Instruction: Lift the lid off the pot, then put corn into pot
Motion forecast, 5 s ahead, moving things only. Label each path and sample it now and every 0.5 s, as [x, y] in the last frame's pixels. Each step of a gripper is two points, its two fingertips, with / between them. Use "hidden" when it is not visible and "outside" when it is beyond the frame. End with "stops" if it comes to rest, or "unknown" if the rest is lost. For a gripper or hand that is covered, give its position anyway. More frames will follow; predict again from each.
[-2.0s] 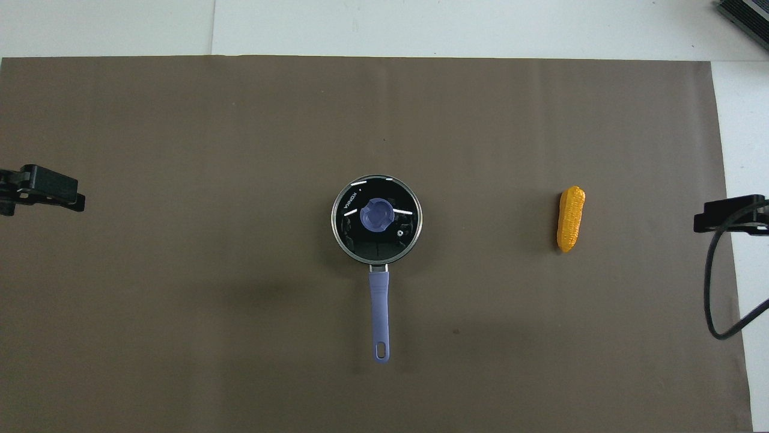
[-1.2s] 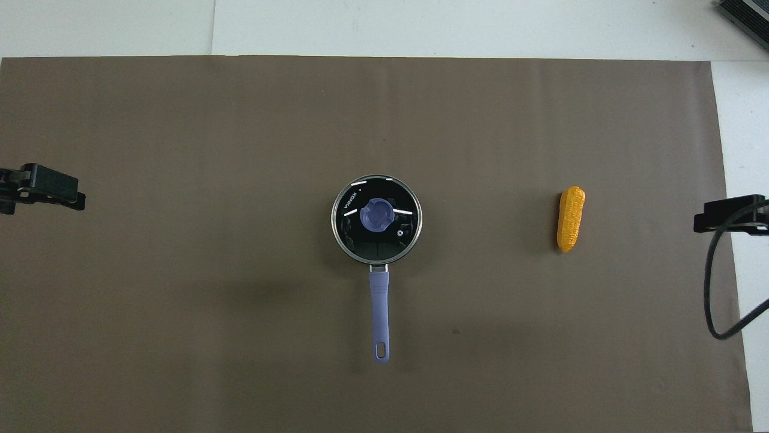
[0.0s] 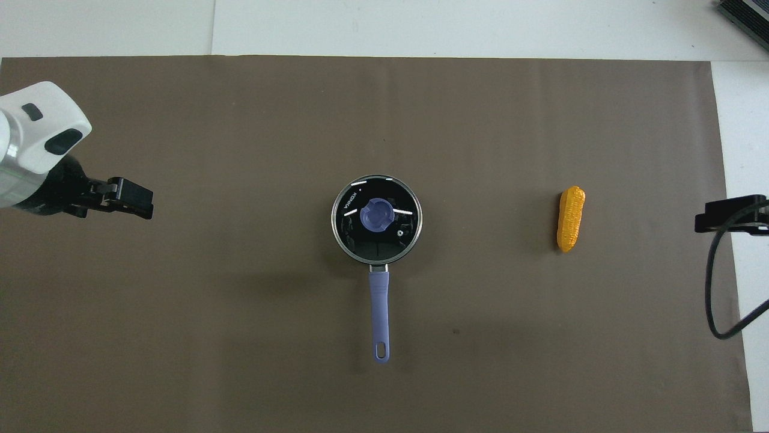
yellow corn cob: [571, 219] [571, 219] [571, 219] [571, 219] [571, 219] [571, 219] [576, 214] [587, 199] [604, 194] stops
robot's left gripper: [144, 211]/[83, 210] [202, 222]/[145, 218] [272, 239]/[220, 234] [336, 254]/[286, 253] [378, 272]/[330, 273] [390, 282]/[342, 285] [396, 255]/[346, 261] [393, 226]/[345, 232] [393, 215]/[346, 220] stops
robot's right gripper: outside/[702, 224] [726, 203]/[664, 194] [644, 179]/[595, 172] [597, 198]/[554, 194] [585, 208]/[545, 204] [585, 211]/[554, 208] [576, 210]/[558, 208] [588, 192]/[570, 190] [610, 183]/[590, 181] stops

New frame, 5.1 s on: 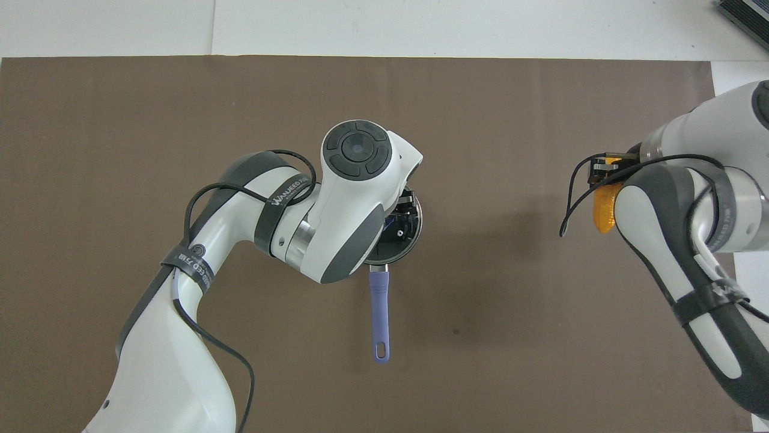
glass lid with blue knob: [377, 219] [377, 219] [375, 218] [357, 207] [285, 182] [216, 191] [161, 206] [133, 224] [134, 234] [142, 239] [142, 239]
yellow corn cob: [608, 194] [608, 194] [608, 194] [623, 197] [583, 195] [462, 204] [395, 223] [381, 230] [376, 228] [363, 227] [359, 224]
robot's left gripper: [396, 212]/[349, 217] [395, 212]/[353, 217] [391, 214]/[359, 217] [371, 199]/[338, 204] [297, 174]/[262, 176] [222, 181]/[187, 180] [167, 200]/[135, 195] [131, 222]/[100, 216] [137, 235]/[108, 229] [146, 238]/[118, 232] [150, 234]/[109, 225]
robot's right gripper: [613, 185]/[592, 183] [612, 186]/[592, 183] [612, 186]/[592, 184] [627, 189]/[605, 186] [590, 184]/[567, 182] [468, 188]/[447, 185] [401, 214]/[382, 212] [389, 221]/[370, 219] [390, 211]/[371, 210] [374, 216]/[355, 215] [395, 207]/[353, 203]

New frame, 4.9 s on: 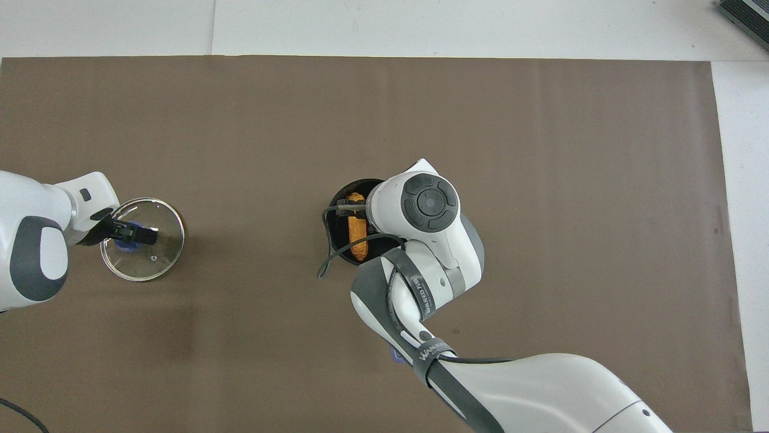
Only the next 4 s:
robot's left gripper: [151, 236]/[110, 228] [138, 213]/[94, 205] [139, 199]/[89, 196] [118, 182]/[61, 185] [88, 182]/[25, 186] [68, 191]/[1, 194] [65, 198]/outside [65, 198]/outside [61, 205]/outside
robot's right gripper: [391, 212]/[351, 209] [412, 174]/[368, 168] [516, 138]/[468, 125] [632, 159]/[577, 149] [712, 201]/[644, 190] [763, 224]/[690, 212] outside/[705, 219] outside/[700, 224] [762, 229]/[692, 226]

